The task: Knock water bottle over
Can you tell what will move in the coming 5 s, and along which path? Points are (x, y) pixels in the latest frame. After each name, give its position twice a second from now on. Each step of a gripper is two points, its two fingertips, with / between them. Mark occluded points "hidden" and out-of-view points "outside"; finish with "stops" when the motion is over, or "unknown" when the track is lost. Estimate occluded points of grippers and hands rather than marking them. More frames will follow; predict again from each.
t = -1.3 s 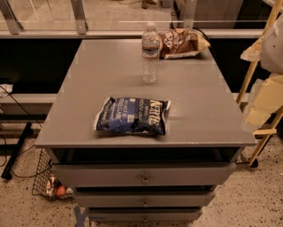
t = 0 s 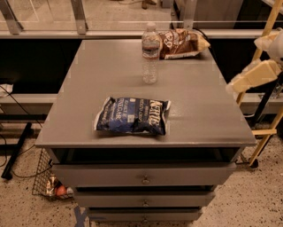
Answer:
clear plastic water bottle: (150, 54) (150, 54) (150, 54) (150, 54) (150, 54) (150, 54) (150, 54) (149, 54) (145, 55) (145, 50) (148, 46)
robot gripper with yellow fingers: (229, 89)/(256, 43) (225, 87)/(253, 42) (216, 83)/(246, 42) (189, 70)/(211, 35) (166, 64)/(185, 32) (151, 64)/(169, 34) (141, 62)/(157, 35) (135, 60)/(150, 37) (136, 56)/(141, 44) (136, 52)/(141, 41) (140, 49)/(143, 38)

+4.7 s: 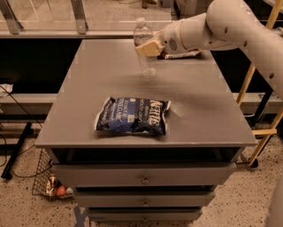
clear plastic water bottle: (145, 49) (149, 44) (149, 52) (148, 63) (146, 70) (144, 75) (144, 76) (143, 77) (144, 80) (144, 81) (142, 82)
robot gripper with yellow fingers: (137, 51)/(141, 39) (142, 48)/(144, 37) (143, 57)/(144, 44) (142, 69)/(142, 55) (140, 78)/(141, 64) (139, 85)/(140, 70) (139, 87)/(139, 72) (139, 89)/(139, 71) (141, 94)/(141, 66) (145, 94)/(144, 66) (157, 96)/(156, 67)

